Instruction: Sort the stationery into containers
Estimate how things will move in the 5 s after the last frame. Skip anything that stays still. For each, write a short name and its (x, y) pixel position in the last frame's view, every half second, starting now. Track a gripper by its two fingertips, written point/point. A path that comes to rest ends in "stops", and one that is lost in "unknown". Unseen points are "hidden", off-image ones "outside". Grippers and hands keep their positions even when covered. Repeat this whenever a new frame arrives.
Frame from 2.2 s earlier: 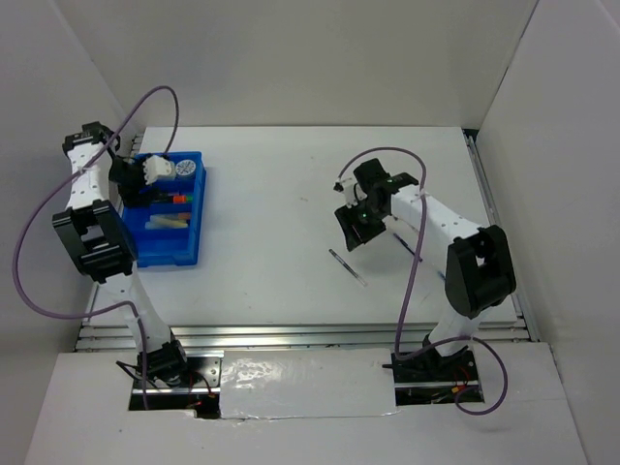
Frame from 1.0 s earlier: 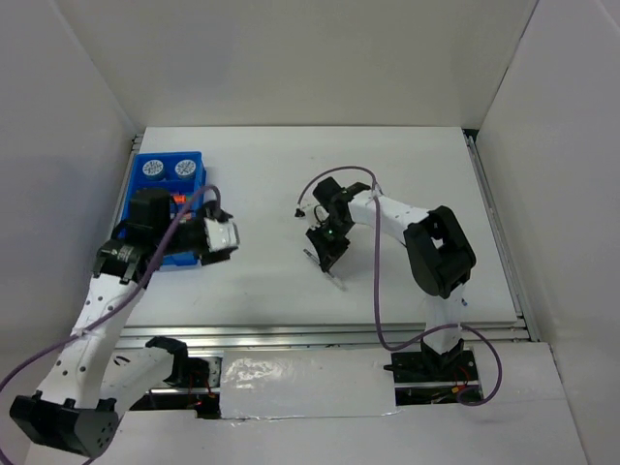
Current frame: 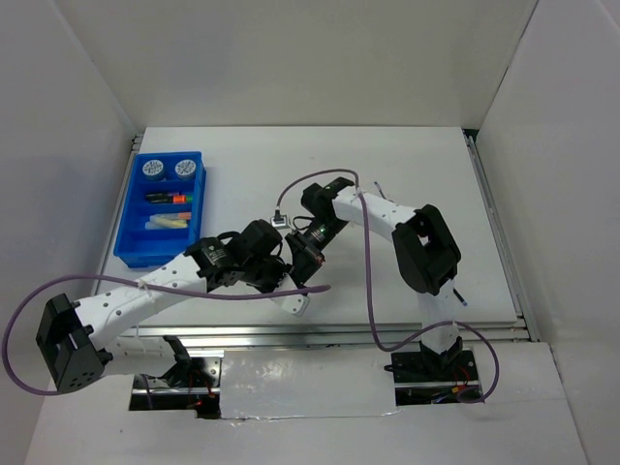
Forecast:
black pen: (294, 282) (235, 259) (167, 233) (154, 229) (159, 235) (161, 250) (161, 251) (161, 251) (161, 251) hidden hidden
dark blue pen with clear cap: hidden hidden (406, 244) (406, 244) (406, 244) (406, 244) (406, 244) (407, 244) (393, 239) (346, 228) (299, 217)
robot's left gripper: (284, 274)/(281, 279) (233, 248)/(232, 251) (124, 229)/(125, 232) (131, 226)/(131, 229) (141, 227)/(140, 232) (142, 212)/(141, 225) (170, 165)/(177, 188) (184, 180)/(194, 203) (187, 185)/(197, 206) (235, 203)/(249, 212) (270, 189)/(280, 193)
robot's right gripper: (293, 289)/(293, 289) (302, 273)/(305, 274) (333, 251)/(337, 253) (333, 251)/(337, 253) (333, 252)/(337, 254) (338, 252)/(343, 254) (415, 244)/(422, 242) (409, 247)/(418, 242) (410, 246)/(411, 245) (319, 217)/(319, 217) (277, 218)/(277, 218)

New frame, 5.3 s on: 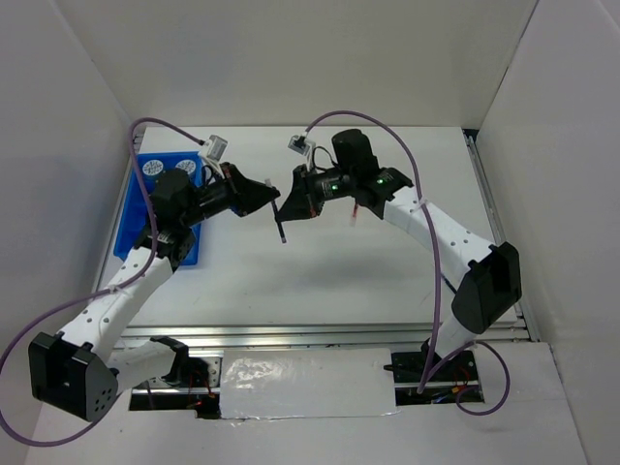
dark blue pen with clear cap: (275, 211) (178, 182) (156, 226) (163, 235) (166, 248) (166, 249) (166, 250) hidden hidden hidden hidden
teal-blue pen with clear cap: (450, 286) (450, 286) (450, 286) (450, 286) (450, 286) (450, 286) (450, 286) (413, 269) (359, 246) (307, 223) (292, 217)
robot's left gripper: (276, 189)/(277, 190) (186, 180)/(188, 184) (170, 224)/(170, 227) (175, 228)/(175, 231) (171, 213)/(170, 226) (183, 174)/(194, 195) (192, 195)/(204, 215) (194, 190)/(206, 208) (217, 192)/(230, 199) (279, 213)/(288, 218) (291, 215)/(299, 217)
robot's right gripper: (276, 217)/(277, 217) (332, 201)/(339, 197) (373, 220)/(384, 217) (374, 224)/(385, 221) (387, 228)/(399, 225) (436, 269)/(451, 263) (442, 279)/(453, 274) (448, 279)/(450, 279) (359, 210)/(360, 209) (303, 215)/(303, 215) (291, 206)/(292, 206)

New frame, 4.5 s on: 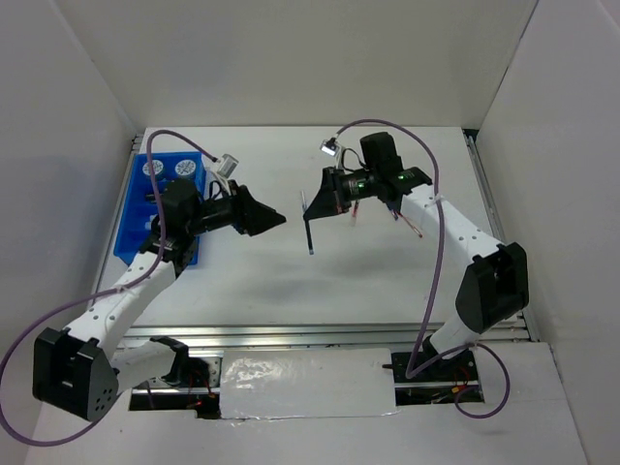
teal-blue pen with clear cap: (307, 223) (293, 217) (279, 211) (170, 200) (152, 221) (159, 238) (163, 243) (165, 243) (168, 242) (168, 242) hidden
red pen with clear cap: (356, 206) (356, 206) (356, 206) (356, 206) (356, 206) (356, 206) (355, 206) (354, 206) (352, 206) (349, 212) (314, 233)
robot's left gripper: (277, 212)/(286, 217) (290, 215)/(298, 218) (289, 215)/(290, 215) (148, 192)/(149, 193) (153, 222)/(153, 223) (162, 232)/(161, 242) (150, 186)/(152, 195) (134, 151)/(164, 162) (143, 160)/(174, 169) (161, 165)/(190, 187) (263, 228)/(261, 252)
robot's right gripper: (305, 216)/(305, 215) (292, 206)/(293, 206) (288, 203)/(296, 204) (335, 203)/(348, 198) (345, 212)/(357, 207) (348, 214)/(362, 210) (357, 212)/(371, 209) (349, 198)/(366, 198) (349, 209)/(359, 209) (351, 214)/(351, 214) (312, 234)/(312, 234)

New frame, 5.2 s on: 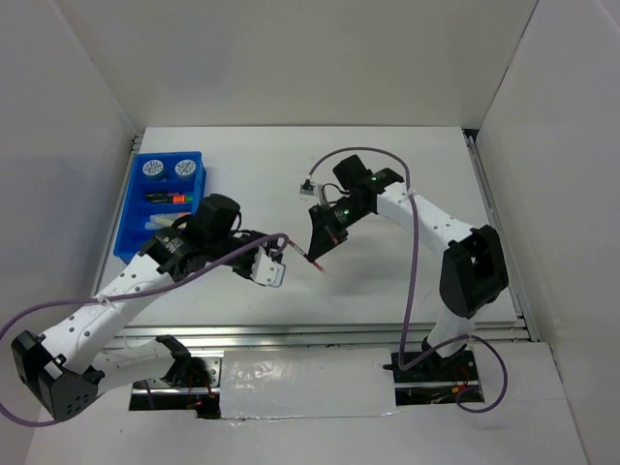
red pen with clear cap: (307, 257) (305, 273) (305, 277) (232, 222) (172, 216) (144, 223) (162, 239) (165, 241) (169, 246) stops
robot's left gripper: (281, 249)/(276, 269) (296, 257)/(291, 271) (291, 270)/(291, 272) (214, 219)/(214, 221) (147, 212)/(147, 214) (126, 217)/(126, 219) (141, 238)/(141, 240) (149, 230)/(148, 236) (142, 188)/(141, 200) (182, 145)/(190, 166) (200, 149)/(210, 169)
robot's right gripper: (309, 258)/(309, 258) (307, 275)/(307, 275) (308, 280)/(309, 279) (336, 253)/(342, 249) (369, 232)/(377, 230) (403, 219)/(415, 218) (409, 215)/(421, 214) (408, 202)/(420, 201) (404, 209)/(413, 208) (414, 229)/(422, 227) (412, 227)/(420, 224)

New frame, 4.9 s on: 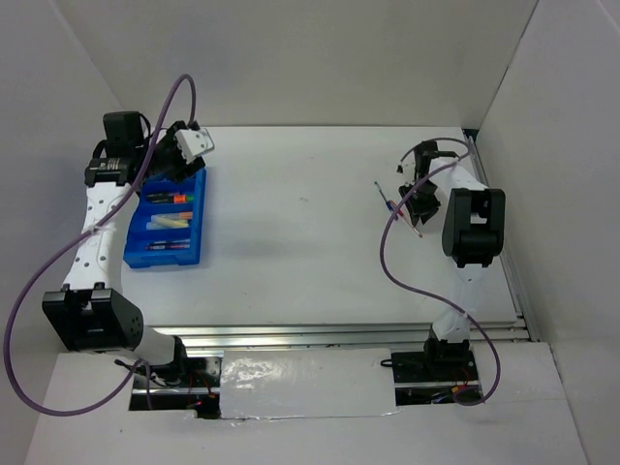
clear pen with red cap: (406, 219) (409, 216) (397, 193) (333, 122) (304, 123) (296, 126) (293, 127) (256, 156) (199, 203) (174, 223) (166, 230)
robot's left gripper: (194, 145)/(204, 165) (206, 151)/(216, 171) (232, 144)/(243, 160) (279, 116)/(287, 124) (302, 116)/(309, 124) (304, 111)/(304, 111) (292, 116)/(293, 116) (255, 117)/(256, 118) (192, 191)/(192, 193) (179, 222)/(179, 224) (173, 229)/(173, 232)
robot's right gripper: (414, 226)/(422, 223) (413, 227)/(417, 226) (408, 222)/(409, 222) (337, 131)/(338, 131) (301, 142)/(302, 141) (297, 146)/(298, 146) (296, 145)/(297, 144) (302, 145)/(315, 135) (349, 178)/(365, 171) (359, 184)/(376, 176) (362, 184)/(381, 175)

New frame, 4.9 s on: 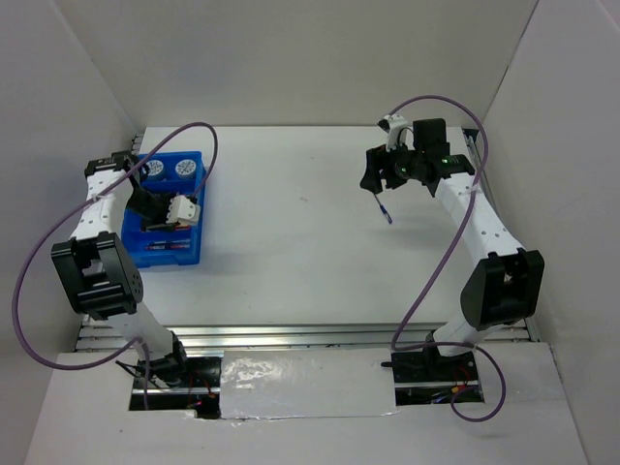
clear pen with red cap: (168, 229) (160, 233) (167, 247) (168, 248) (168, 248) (168, 248) (168, 248) hidden hidden hidden hidden
clear pen with blue cap: (381, 204) (381, 204) (381, 204) (381, 204) (381, 204) (382, 204) (376, 212) (308, 207) (308, 219) stops
robot's left gripper: (174, 229)/(174, 231) (168, 234)/(168, 236) (164, 208)/(164, 216) (188, 154)/(194, 169) (190, 154)/(199, 169) (194, 154)/(203, 169) (201, 153)/(209, 168) (294, 208)/(290, 221) (299, 216)/(294, 226) (299, 210)/(294, 221) (295, 209)/(290, 220)
robot's right gripper: (361, 184)/(380, 175) (365, 192)/(385, 182) (369, 197)/(390, 187) (384, 208)/(399, 203) (382, 209)/(392, 206) (380, 205)/(387, 202) (379, 217)/(380, 217) (311, 211)/(311, 210) (308, 222)/(309, 222) stops

